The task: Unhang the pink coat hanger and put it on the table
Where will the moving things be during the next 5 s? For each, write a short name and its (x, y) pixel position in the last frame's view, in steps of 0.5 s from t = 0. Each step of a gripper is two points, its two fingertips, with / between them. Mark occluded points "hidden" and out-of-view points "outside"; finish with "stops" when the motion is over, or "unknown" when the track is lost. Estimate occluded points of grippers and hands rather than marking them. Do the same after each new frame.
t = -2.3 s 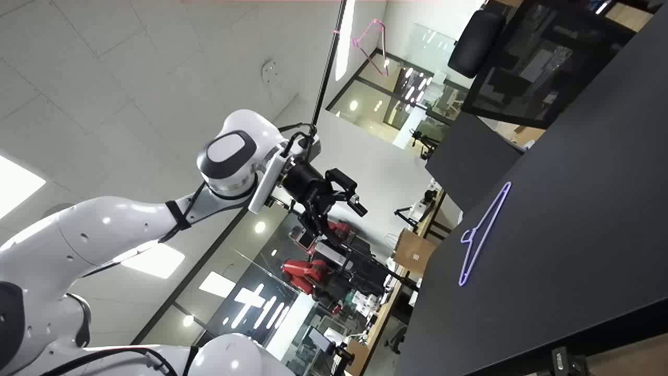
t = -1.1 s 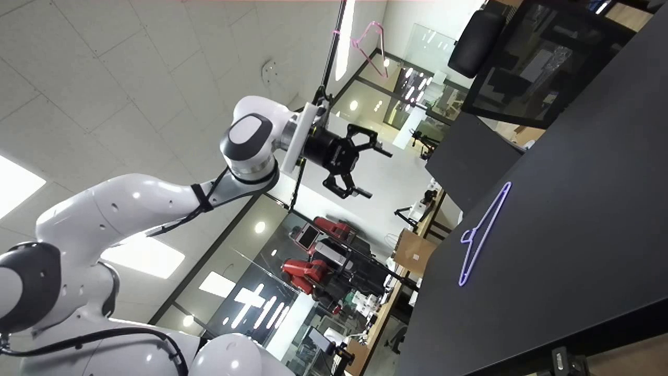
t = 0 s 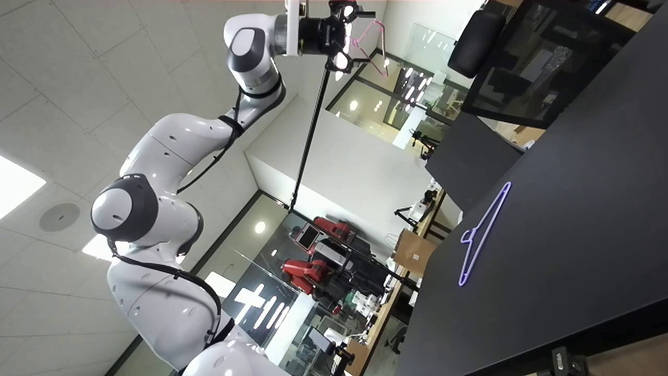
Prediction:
gripper: (374, 15)/(371, 58) (373, 11)/(368, 54) (373, 11)/(368, 54) (369, 19)/(365, 56) (352, 7)/(350, 42) (355, 20)/(349, 51) (358, 27)/(348, 56) (365, 26)/(352, 55) (368, 27)/(356, 56) (368, 28)/(356, 56) (360, 34)/(347, 61)

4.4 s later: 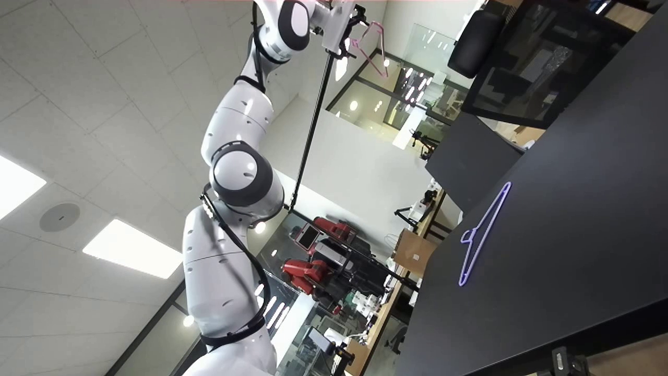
pink coat hanger: (368, 44) (368, 44) (368, 44) (366, 47) (362, 46) (354, 45) (348, 45) (343, 45) (339, 49) (344, 62) (361, 82)
gripper: (369, 27)/(356, 56) (361, 34)/(349, 61) (354, 35)/(347, 54) (355, 40)/(353, 44) (350, 40)/(350, 43) (340, 40)/(340, 42) (332, 38)/(331, 41) (326, 37)/(325, 40) (321, 37)/(320, 39) (330, 57)/(329, 59) (351, 74)/(350, 76)

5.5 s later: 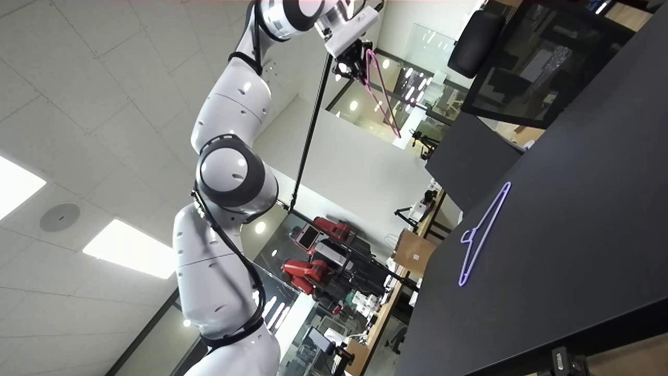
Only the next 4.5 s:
pink coat hanger: (378, 92) (382, 93) (407, 99) (451, 125) (468, 140) (475, 143) (495, 153) (523, 169) (534, 178) (533, 179)
gripper: (368, 82)/(366, 84) (367, 82)/(365, 84) (398, 84)/(396, 86) (449, 111)/(447, 112) (463, 124)/(460, 125) (464, 125)/(461, 126) (486, 133)/(483, 134) (516, 149)/(513, 150) (530, 150)/(520, 155) (527, 132)/(499, 146)

